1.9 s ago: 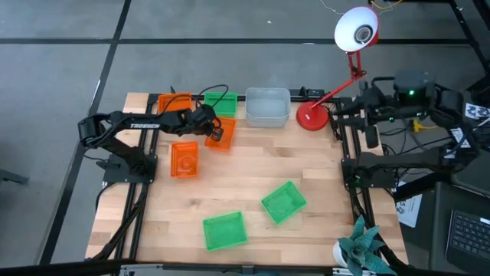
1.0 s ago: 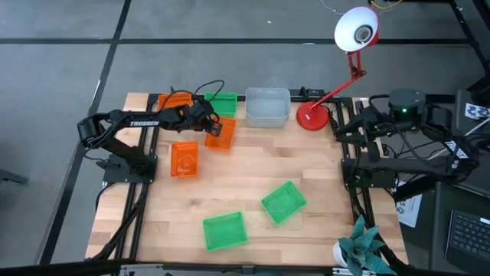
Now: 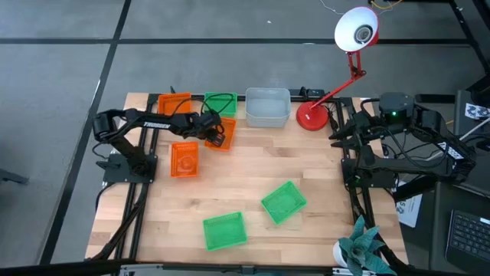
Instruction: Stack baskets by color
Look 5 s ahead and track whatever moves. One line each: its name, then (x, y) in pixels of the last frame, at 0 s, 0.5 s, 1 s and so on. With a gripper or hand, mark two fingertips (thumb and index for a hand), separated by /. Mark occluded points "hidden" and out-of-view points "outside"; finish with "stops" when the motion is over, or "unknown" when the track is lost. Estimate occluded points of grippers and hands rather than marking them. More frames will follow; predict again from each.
orange plastic basket: (220, 133) (206, 122) (191, 110) (182, 96) (178, 81) (176, 88) (176, 94) (177, 97) (176, 100) stops
operator's hand: outside outside outside outside (116, 222)/(103, 218) (117, 220)/(106, 214) (119, 223)/(110, 217) (119, 225)/(110, 221) (120, 228)/(112, 225) (124, 234)/(118, 229) (132, 238)/(126, 232)
robot's left gripper: (211, 131)/(215, 134) (215, 124)/(215, 124) (185, 94)/(185, 94) (183, 78)/(183, 78) (179, 71)/(179, 71) (175, 84)/(175, 84) (179, 88)/(179, 88) (179, 88)/(179, 88) (179, 86)/(179, 89) (177, 86)/(178, 89) (176, 82)/(177, 85)

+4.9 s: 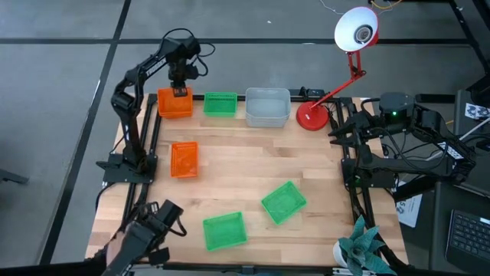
orange plastic basket: (175, 101) (175, 101) (175, 101) (175, 101) (175, 101) (175, 100) (175, 105) (176, 112) (177, 117) stops
orange plastic basket: (175, 106) (175, 106) (175, 106) (175, 106) (175, 106) (175, 106) (176, 109) (176, 116) (177, 120) stops
operator's hand: (127, 236)/(121, 232) (152, 245)/(146, 235) outside (135, 261)/(128, 255) (136, 255)/(128, 246) (136, 252)/(128, 243) (138, 254)/(130, 246) (139, 262)/(132, 256) (139, 266)/(133, 261) outside outside
robot's left gripper: (176, 84)/(177, 87) (182, 78)/(182, 79) (170, 87)/(170, 87) (172, 87)/(172, 87) (175, 87)/(175, 87) (174, 84)/(174, 84) (176, 88)/(176, 88) (175, 91)/(175, 91) (177, 100)/(177, 100) (176, 100)/(176, 100) (178, 103)/(180, 108)

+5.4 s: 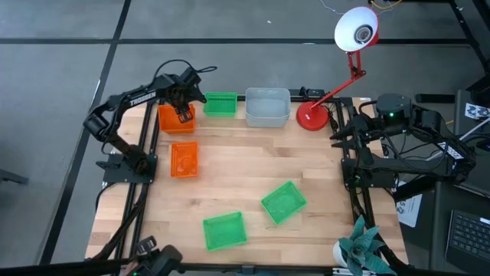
orange plastic basket: (177, 117) (178, 118) (181, 112) (181, 116) (182, 118) (183, 121) (183, 123) (184, 125) (185, 127) (184, 126) (181, 121)
orange plastic basket: (177, 120) (179, 121) (181, 120) (181, 120) (183, 121) (183, 122) (183, 124) (184, 126) (185, 128) (184, 127) (181, 122)
robot's left gripper: (181, 103)/(183, 108) (181, 104)/(182, 104) (182, 98)/(182, 98) (182, 103)/(182, 103) (186, 105)/(186, 105) (186, 106)/(187, 107) (185, 109)/(186, 111) (181, 101)/(181, 101) (180, 107)/(180, 107) (196, 135)/(196, 136) (185, 132)/(185, 132)

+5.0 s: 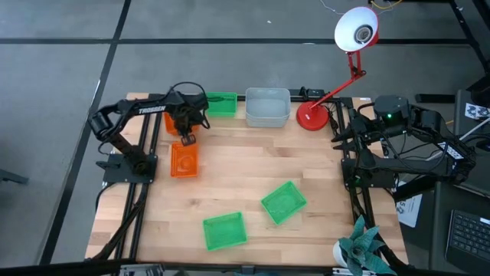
orange plastic basket: (181, 121) (178, 113) (175, 106) stops
orange plastic basket: (181, 122) (178, 114) (175, 107) stops
green plastic basket: (283, 202) (283, 202) (283, 202) (283, 202) (283, 202) (283, 202) (283, 202) (252, 169) (236, 151) stops
robot's left gripper: (185, 132)/(185, 132) (175, 120)/(175, 120) (175, 116)/(175, 116) (171, 117)/(171, 117) (206, 139)/(206, 139) (210, 164)/(210, 164) (200, 150)/(200, 150) (199, 146)/(199, 146) (226, 142)/(226, 142) (236, 134)/(237, 140) (242, 134)/(242, 140)
robot's right gripper: (332, 149)/(331, 142) (332, 148)/(331, 142) (332, 148)/(331, 142) (332, 148)/(331, 142) (332, 148)/(331, 142) (303, 165)/(301, 160) (289, 196)/(287, 193) (254, 163)/(254, 163) (288, 154)/(288, 154) (326, 145)/(326, 145) (334, 144)/(334, 144)

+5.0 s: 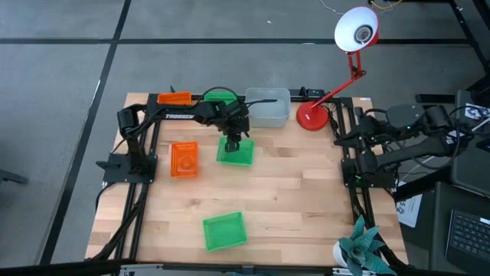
green plastic basket: (236, 151) (236, 151) (230, 134) (224, 118) (217, 101) (220, 103) (221, 105) (221, 105) (221, 108) (220, 113) (220, 115)
green plastic basket: (220, 104) (220, 104) (220, 105) (220, 105) (220, 106) (220, 107) (221, 109) (221, 109) (221, 110) (220, 115) (220, 117)
operator's hand: outside outside outside outside outside (185, 236)/(182, 226) (190, 240)/(189, 231) (199, 240)/(197, 229) (201, 240)/(200, 228) (198, 250)/(197, 238) (198, 266)/(194, 257)
robot's left gripper: (242, 134)/(242, 140) (239, 139)/(239, 145) (226, 114)/(226, 114) (214, 86)/(214, 86) (217, 92)/(217, 92) (221, 94)/(221, 94) (221, 91)/(221, 94) (227, 83)/(227, 85) (228, 88)/(228, 90) (227, 91)/(227, 93) (228, 115)/(228, 117)

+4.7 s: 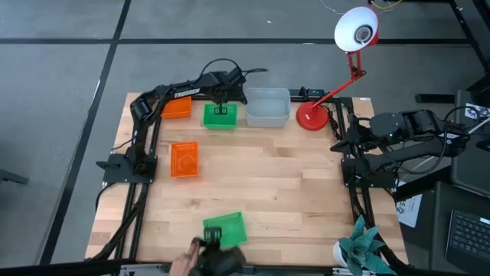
green plastic basket: (220, 115) (220, 116) (219, 112) (219, 107) stops
green plastic basket: (220, 117) (220, 117) (219, 113) (219, 108) stops
operator's hand: (197, 255)/(195, 242) (199, 271)/(194, 264) (190, 252)/(187, 243) (187, 241)/(186, 232) (192, 246)/(191, 236) (205, 264)/(204, 255) outside (252, 271)/(250, 263) (253, 273)/(250, 266) outside outside
robot's left gripper: (223, 93)/(223, 95) (225, 116)/(225, 116) (220, 104)/(220, 104) (219, 94)/(219, 94) (219, 91)/(219, 91) (252, 115)/(252, 115) (269, 127)/(269, 127) (273, 110)/(273, 110) (272, 120)/(272, 120) (236, 146)/(236, 147) (227, 179)/(228, 187)

